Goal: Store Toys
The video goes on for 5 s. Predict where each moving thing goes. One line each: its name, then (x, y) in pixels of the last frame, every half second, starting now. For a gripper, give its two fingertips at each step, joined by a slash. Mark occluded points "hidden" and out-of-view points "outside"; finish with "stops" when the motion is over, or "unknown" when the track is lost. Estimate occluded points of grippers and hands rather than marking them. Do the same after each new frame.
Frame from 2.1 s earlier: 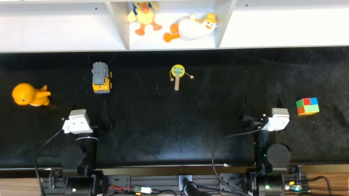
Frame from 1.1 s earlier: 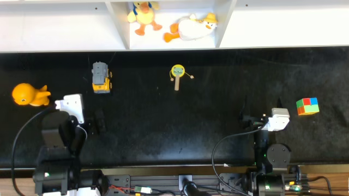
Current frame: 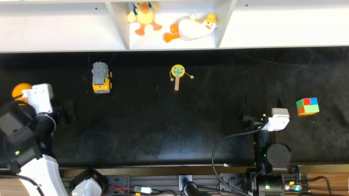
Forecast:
orange dinosaur toy: (30, 95) (30, 95) (30, 95) (30, 95) (30, 95) (30, 95) (30, 95) (31, 94) (31, 87) (27, 71) (23, 48)
robot's left gripper: (46, 104)/(75, 99) (34, 110)/(63, 106) (14, 113)/(45, 107) (3, 110)/(34, 104) (2, 109)/(33, 103) outside/(30, 99) (6, 99)/(36, 95) (14, 97)/(28, 95) (22, 91)/(23, 91) (11, 79)/(12, 79) (13, 51)/(15, 51)

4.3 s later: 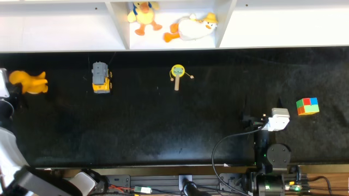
orange dinosaur toy: (28, 82) (24, 55) (22, 45) (20, 41) (24, 36) (26, 37) (28, 34) (30, 31) stops
robot's left gripper: (18, 85)/(20, 84) (10, 61)/(12, 61) (13, 50)/(14, 49) (8, 44)/(9, 43) (12, 43)/(14, 42) (16, 41)/(17, 40) (19, 37)/(21, 37) (23, 33)/(24, 32) (25, 29)/(26, 28) (23, 29)/(31, 27) (13, 31)/(41, 25)

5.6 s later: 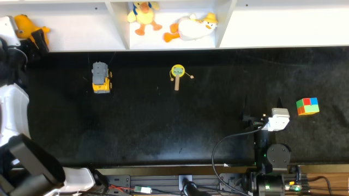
yellow and grey toy truck: (101, 78) (101, 78) (101, 78) (101, 78) (101, 78) (101, 78) (101, 78) (101, 78) (100, 76) (99, 77) (94, 75)
robot's left gripper: (12, 37)/(41, 31) (16, 58)/(45, 51) (47, 81)/(73, 75) (81, 92)/(105, 90) (86, 87)/(112, 89) (85, 83)/(111, 84) (86, 82)/(111, 83) (88, 79)/(109, 80) (92, 77)/(104, 78) (91, 78)/(103, 79) (83, 74)/(96, 75)

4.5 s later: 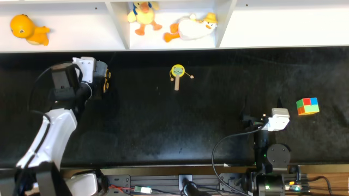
yellow and grey toy truck: (99, 77) (94, 75) (89, 67) (87, 50) (85, 38) (86, 34) (86, 30) stops
robot's left gripper: (91, 78)/(103, 79) (83, 74)/(96, 75) (81, 67)/(94, 67) (77, 48)/(90, 49) (77, 36)/(89, 35) (77, 30)/(90, 29) (72, 29)/(97, 27) (69, 42)/(96, 39) (70, 79)/(98, 76) (70, 84)/(102, 84) (71, 96)/(102, 95)

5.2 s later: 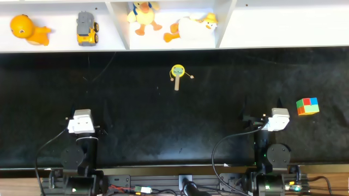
robot's right gripper: (248, 96)/(279, 98) (248, 96)/(279, 98) (248, 96)/(279, 98) (245, 97)/(275, 98) (237, 107)/(265, 112) (220, 97)/(250, 102) (186, 89)/(214, 90) (171, 94)/(198, 91) (168, 88)/(192, 85) (169, 85)/(191, 84) (174, 82)/(194, 82)

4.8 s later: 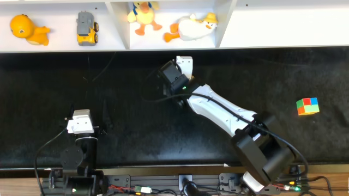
yellow rattle drum: (178, 75) (178, 75) (179, 75) (179, 75) (204, 72) (234, 67) (264, 63) (254, 32) (245, 26) stops
robot's right gripper: (173, 83)/(193, 83) (172, 85)/(192, 84) (176, 85)/(184, 84) (179, 86)/(182, 85) (204, 90)/(208, 90) (238, 94)/(242, 94) (261, 79)/(265, 79) (255, 45)/(259, 45) (246, 38)/(249, 37) (237, 38)/(254, 35) (238, 51)/(265, 47)

